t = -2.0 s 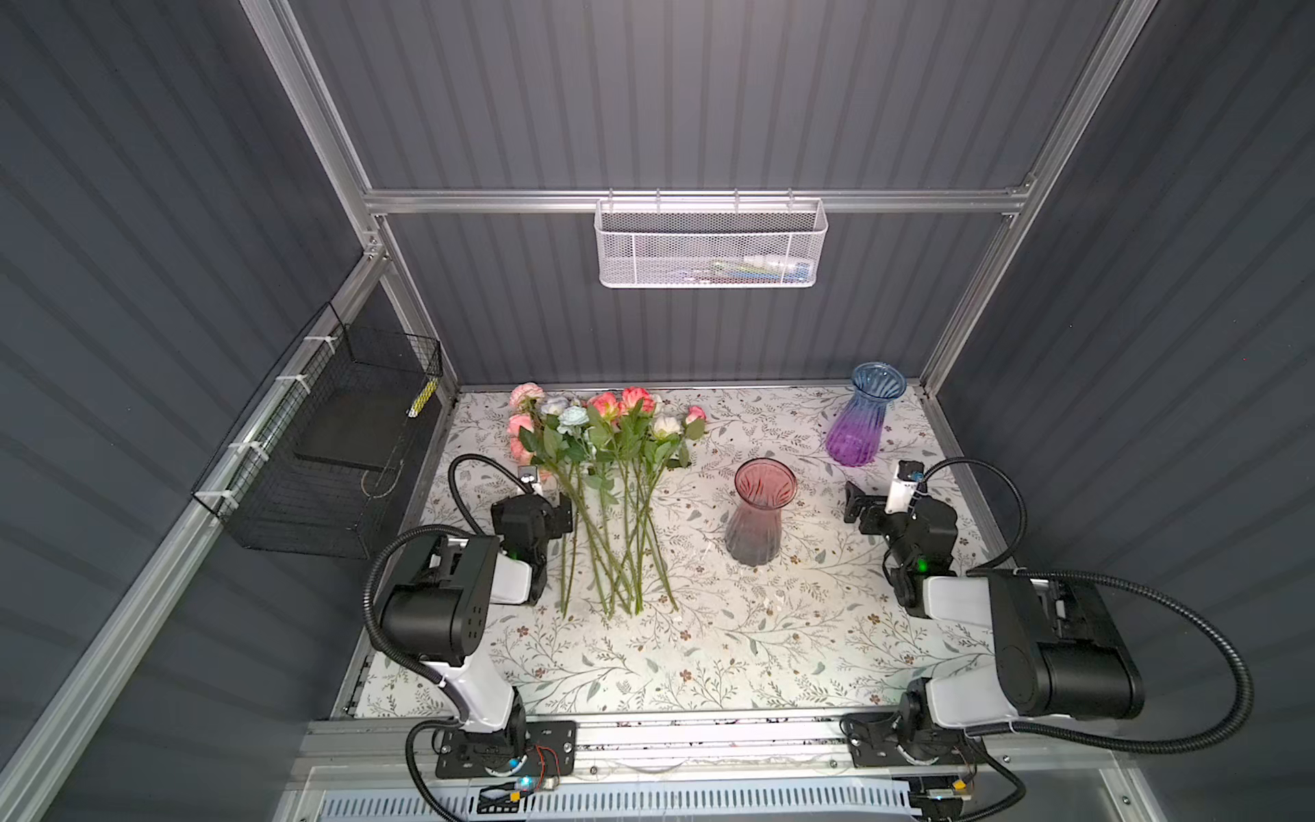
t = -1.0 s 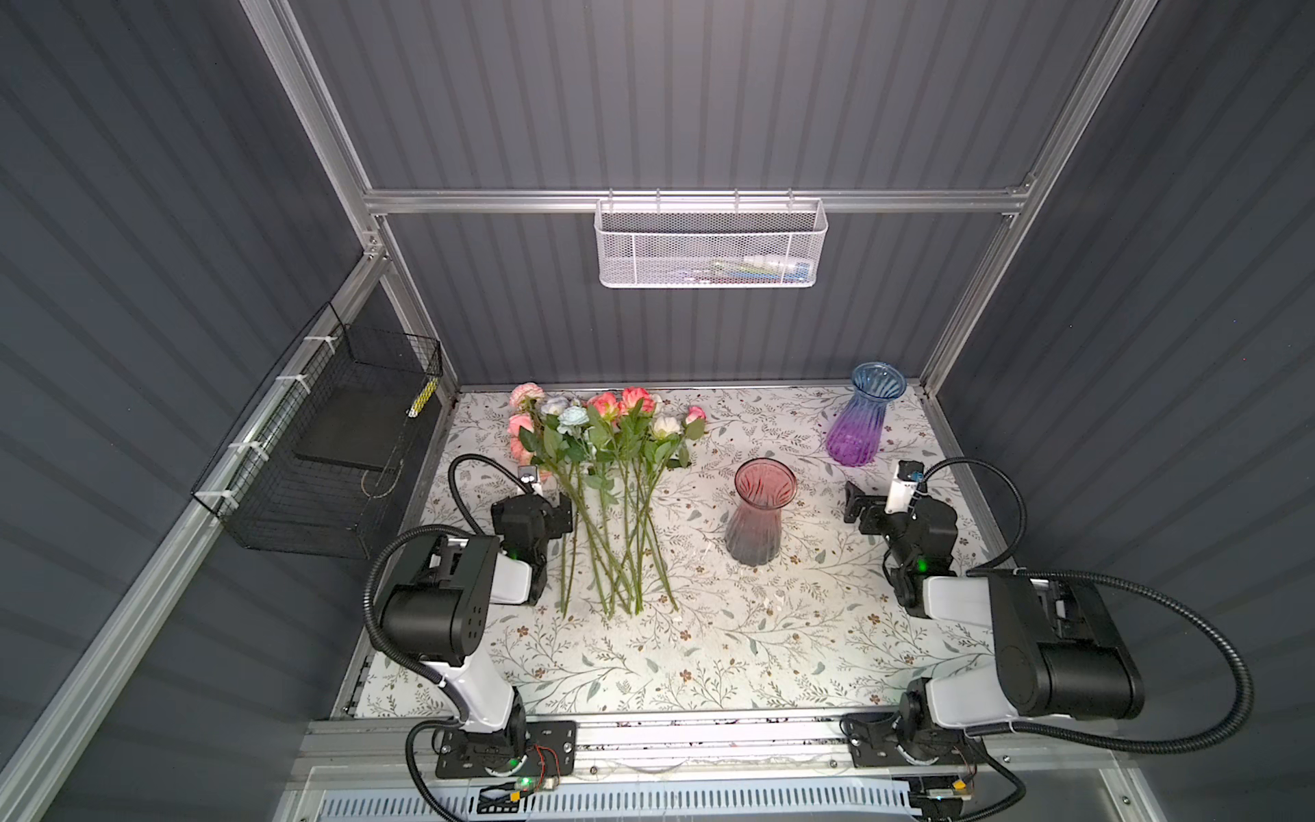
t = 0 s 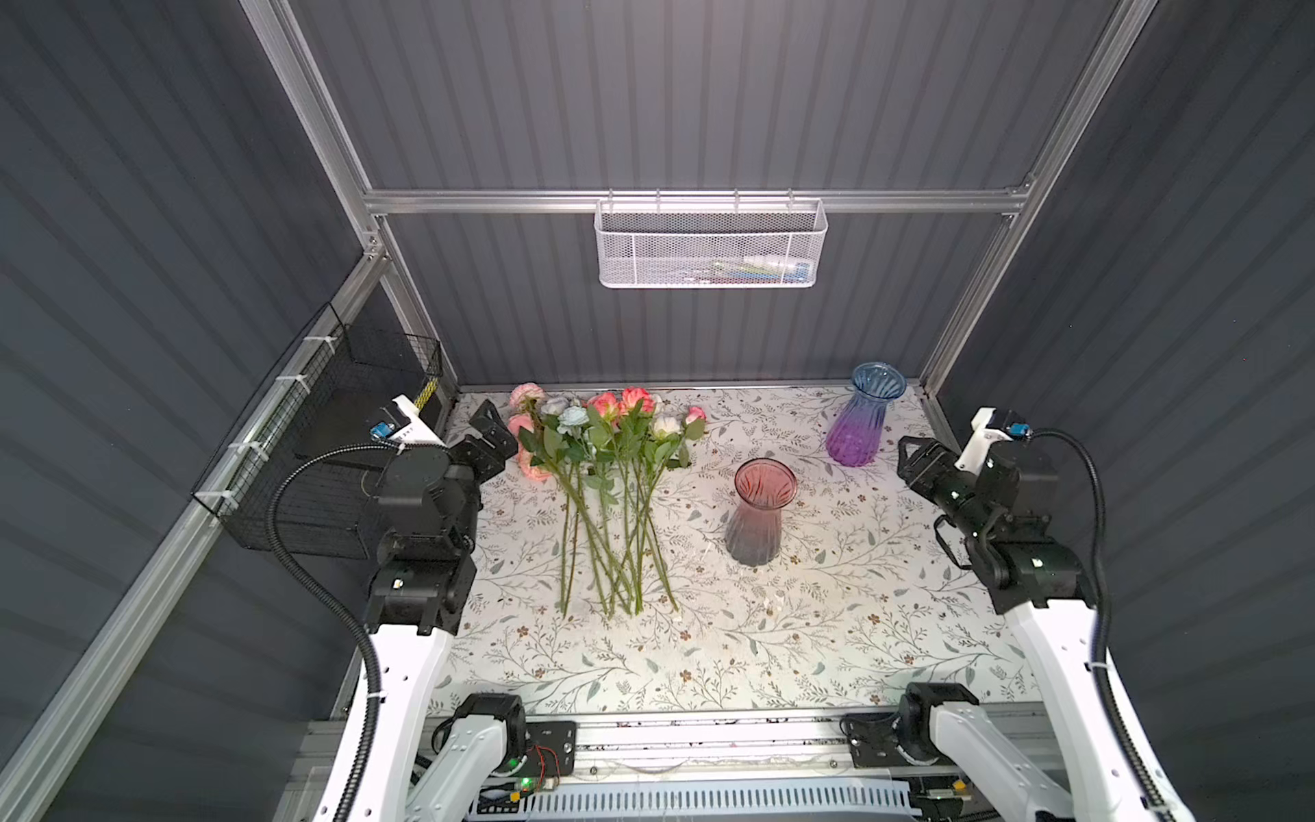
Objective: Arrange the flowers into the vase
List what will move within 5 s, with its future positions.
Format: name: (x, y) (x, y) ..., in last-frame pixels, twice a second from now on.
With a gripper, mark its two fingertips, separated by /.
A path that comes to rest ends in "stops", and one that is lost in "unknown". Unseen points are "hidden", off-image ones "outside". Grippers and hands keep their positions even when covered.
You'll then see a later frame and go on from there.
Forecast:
coral pink rose: (633, 489) (633, 489) (633, 489) (633, 489) (633, 489) (633, 489) (633, 489) (632, 489) (626, 477) (613, 446) (600, 415)
robot's left gripper: (441, 436)/(493, 404) (516, 510)/(553, 492) (541, 528)/(574, 511) (547, 530)/(578, 513) (568, 509)/(595, 495) (614, 493)/(634, 484) (620, 486)/(635, 480) (625, 489)/(634, 486) (626, 475)/(628, 474) (613, 444)/(615, 443) (605, 418)/(607, 418)
robot's right gripper: (901, 438)/(928, 457) (819, 466)/(844, 472) (781, 478)/(800, 481) (773, 482)/(783, 484) (751, 486)/(766, 489) (787, 499)/(814, 500) (804, 526)/(830, 528) (814, 527)/(840, 529) (815, 528)/(841, 529) (803, 523)/(827, 525) (727, 472)/(752, 463)

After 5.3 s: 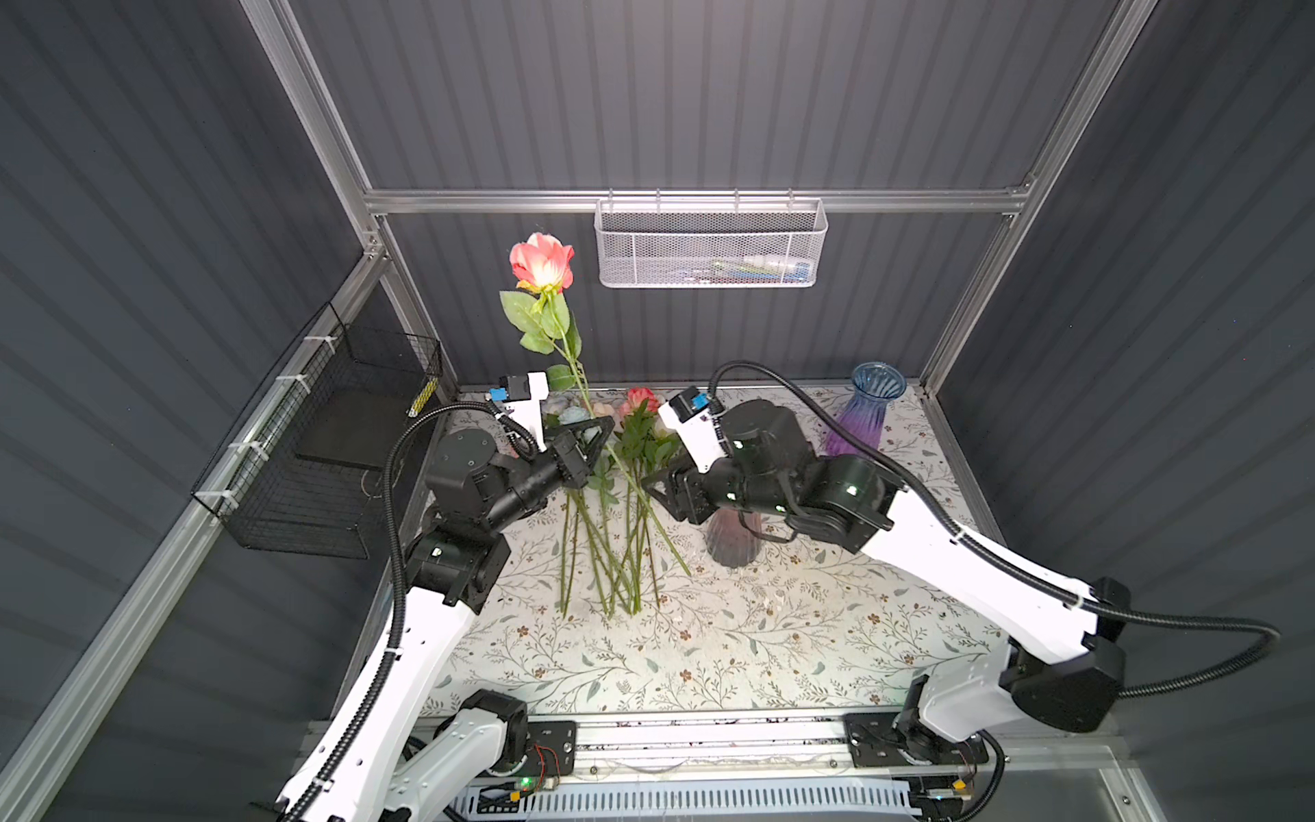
coral pink rose: (592, 397) (594, 399) (596, 401) (610, 392) (734, 305) (780, 319) (747, 391) (732, 413) stops
robot's left gripper: (609, 420)/(611, 420) (610, 426)/(612, 426) (610, 429)/(612, 428) (567, 431)/(604, 424) (531, 455)/(576, 442) (538, 467)/(582, 453) (552, 471)/(593, 456) (553, 469)/(594, 454) (573, 491)/(608, 476) (601, 486)/(620, 481) (620, 479)/(635, 477)
robot's right gripper: (643, 484)/(669, 465) (625, 482)/(640, 470) (611, 477)/(616, 473) (620, 467)/(623, 465) (712, 369)/(716, 367) (746, 407)/(749, 407) (731, 438)/(738, 437) (726, 455)/(741, 452) (759, 466)/(783, 461) (788, 516)/(810, 513) (796, 530)/(816, 529)

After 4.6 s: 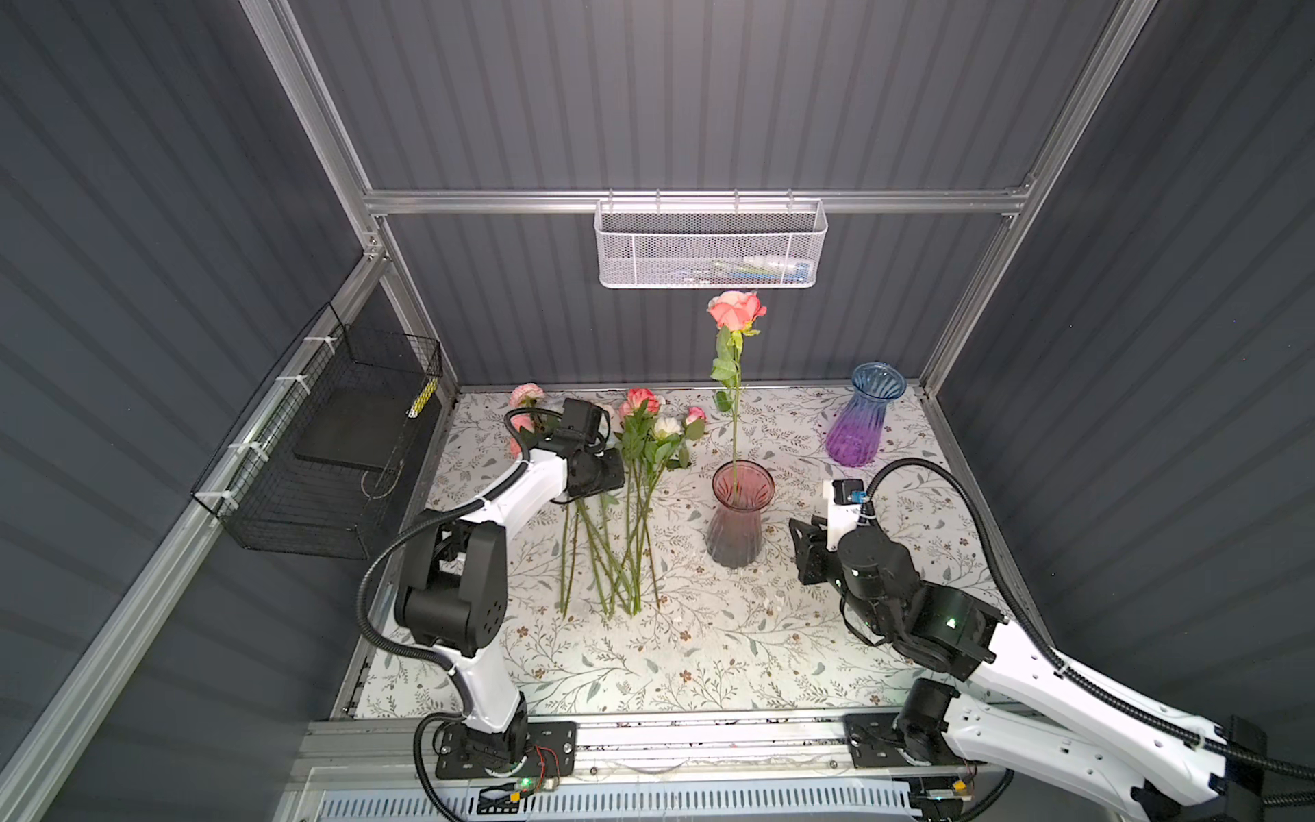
coral pink rose: (635, 487) (635, 487) (635, 487) (635, 487) (623, 446) (602, 413) (606, 415) (608, 427) (604, 432) (623, 427) (713, 328)
robot's left gripper: (607, 482)/(624, 477) (622, 482)/(636, 480) (623, 490)/(628, 490) (628, 493)/(630, 493) (624, 448)/(626, 448) (612, 439)/(614, 439) (626, 438)/(628, 438) (628, 449)/(630, 449) (628, 449)/(629, 449) (581, 454)/(616, 456) (518, 504)/(560, 483)
robot's right gripper: (790, 521)/(811, 518) (798, 532)/(818, 531) (799, 535)/(818, 535) (801, 535)/(820, 534) (805, 531)/(824, 531) (795, 506)/(817, 503) (662, 489)/(685, 474) (629, 487)/(644, 478) (625, 486)/(628, 484) (639, 484)/(642, 482) (704, 417)/(707, 415)

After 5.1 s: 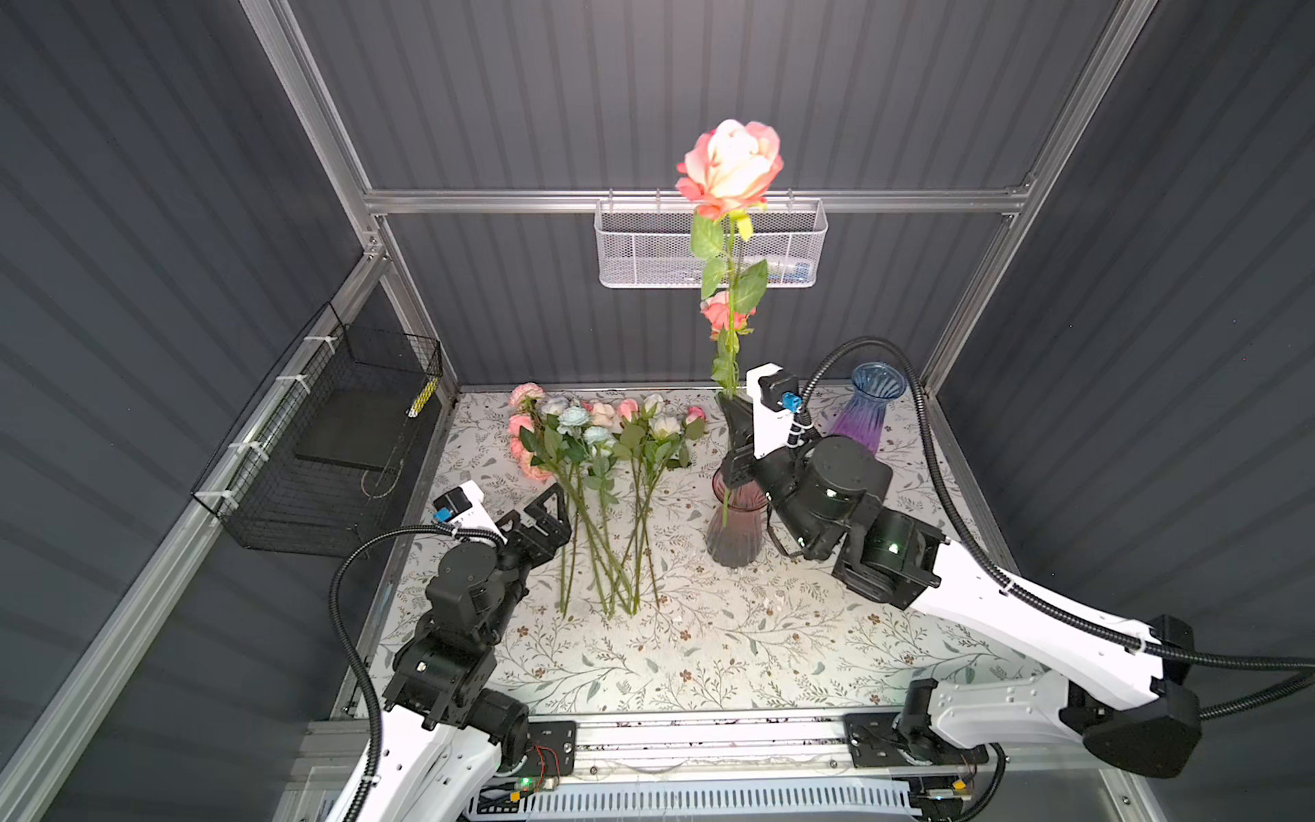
coral pink rose: (732, 308) (751, 342) (747, 399) (750, 419) stops
robot's left gripper: (519, 511)/(561, 488) (533, 516)/(571, 490) (537, 522)/(574, 496) (546, 521)/(583, 495) (552, 518)/(588, 492) (582, 501)/(607, 488) (575, 486)/(593, 480) (598, 489)/(614, 484) (600, 499)/(616, 496) (608, 505)/(614, 504) (615, 472)/(619, 471)
robot's right gripper: (721, 400)/(725, 398) (754, 385)/(758, 385) (749, 433)/(758, 432) (752, 455)/(769, 454) (760, 457)/(789, 454) (806, 496)/(830, 496) (827, 523)/(845, 524) (826, 532)/(845, 533) (820, 534)/(839, 535) stops

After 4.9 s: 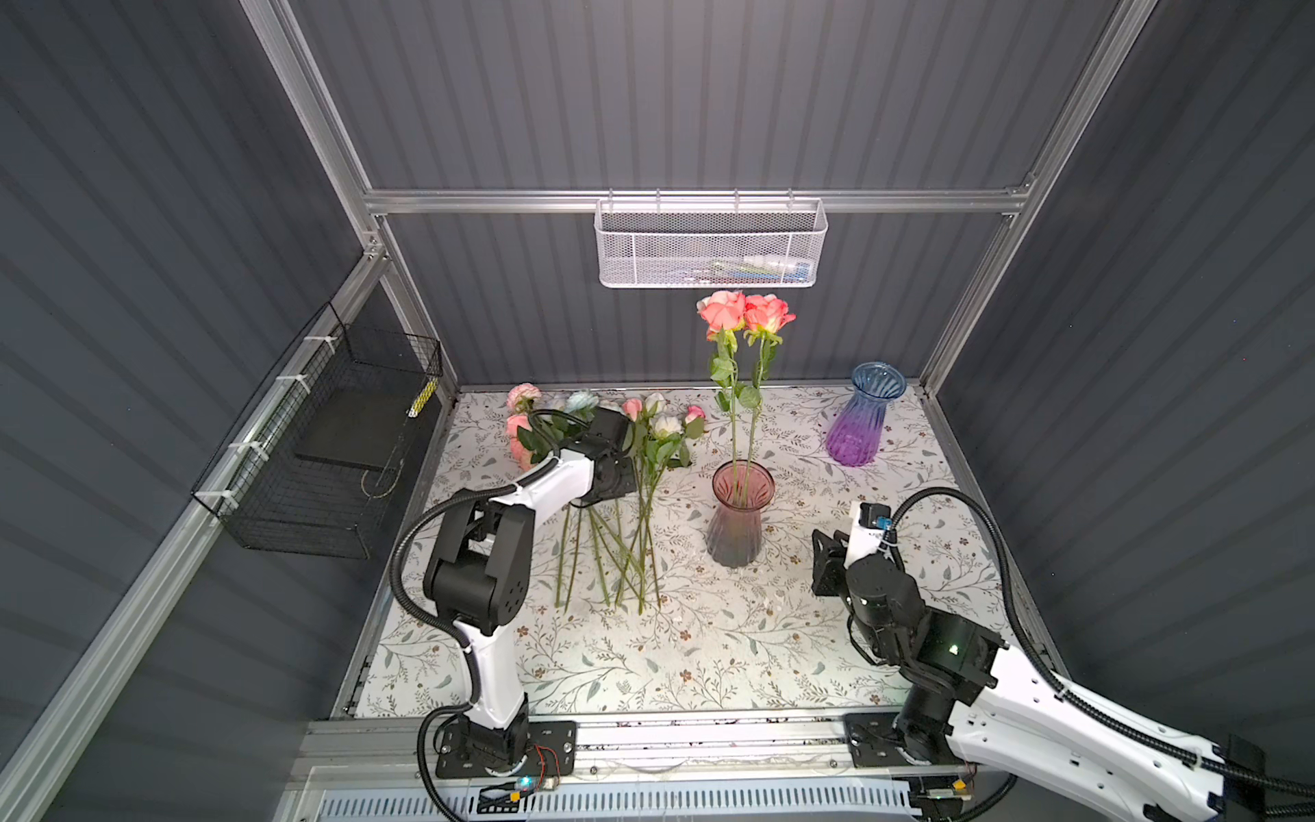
pale blue flower spray: (604, 479) (608, 431) (603, 402) (651, 398) (674, 400) (669, 399) (686, 389) (740, 321) (756, 331) (766, 390) (762, 400)
robot's left gripper: (615, 487)/(619, 487) (617, 445)/(621, 445) (628, 434)/(631, 434) (659, 432)/(662, 433) (704, 452)/(707, 453) (699, 447)/(702, 448) (652, 438)/(693, 455) (575, 482)/(624, 488) (571, 489)/(622, 492) (578, 490)/(630, 492) (583, 491)/(635, 492)
robot's right gripper: (814, 531)/(834, 532) (814, 532)/(833, 532) (812, 527)/(835, 527) (749, 496)/(776, 486) (687, 494)/(706, 483) (689, 491)/(693, 489) (693, 486)/(695, 484) (738, 428)/(742, 426) (754, 410)/(758, 409) (756, 453)/(763, 451) (751, 461)/(766, 459)

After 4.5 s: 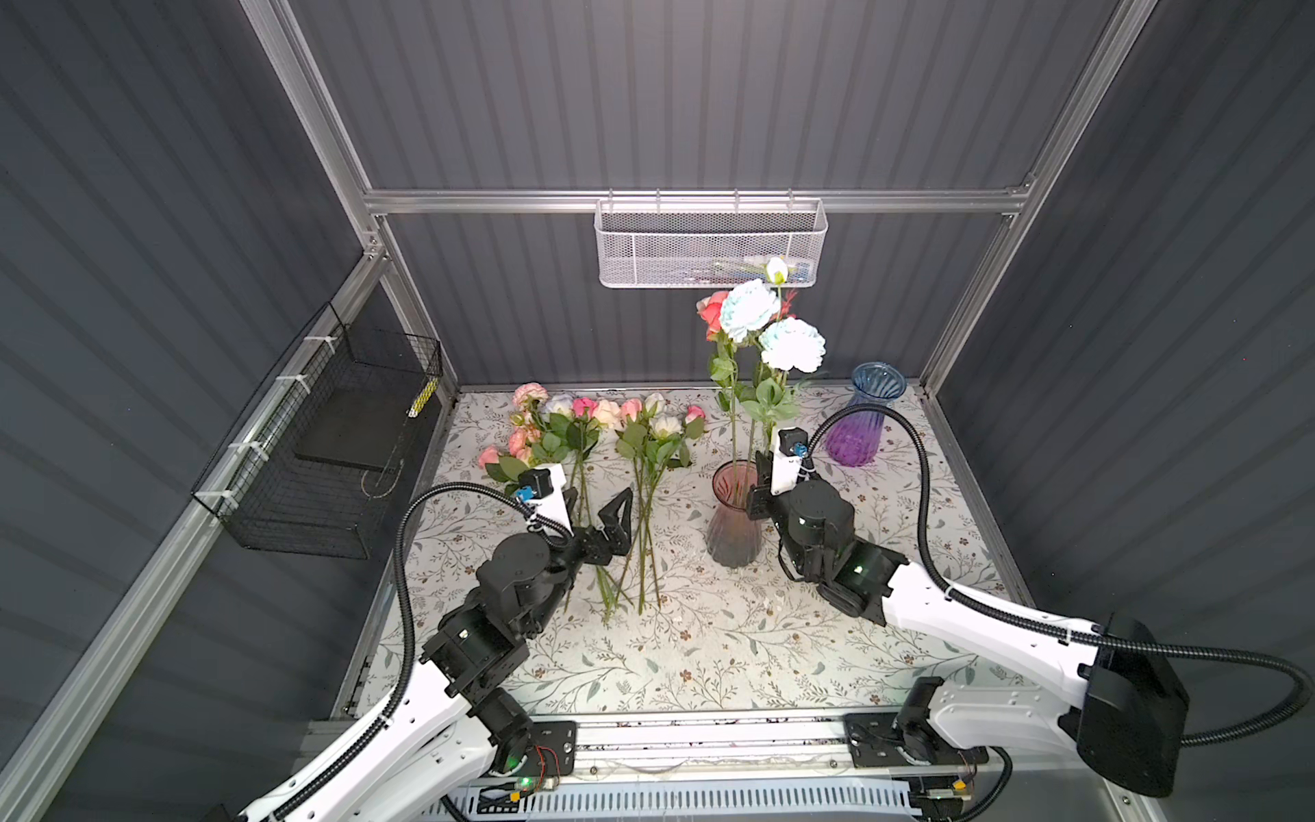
pale blue flower spray: (766, 390) (762, 400) (758, 410) stops
white rose: (579, 495) (579, 495) (579, 495) (579, 495) (579, 495) (579, 495) (582, 493) (591, 488) (600, 482) (612, 448) (625, 406)
robot's left gripper: (578, 490)/(630, 492) (583, 491)/(635, 492) (586, 492)/(638, 491) (581, 486)/(630, 476) (573, 494)/(597, 486) (582, 493)/(599, 489) (588, 500)/(598, 497) (592, 502)/(600, 500) (605, 491)/(608, 491) (620, 441)/(622, 441) (624, 434)/(626, 434)
robot's right gripper: (756, 453)/(763, 451) (751, 461)/(766, 459) (773, 472)/(803, 468) (803, 497)/(834, 495) (801, 510)/(830, 510) (806, 517)/(835, 517) (812, 518)/(841, 519) (812, 518)/(841, 519) (815, 519)/(844, 520) (817, 521)/(845, 521) (813, 508)/(841, 506)

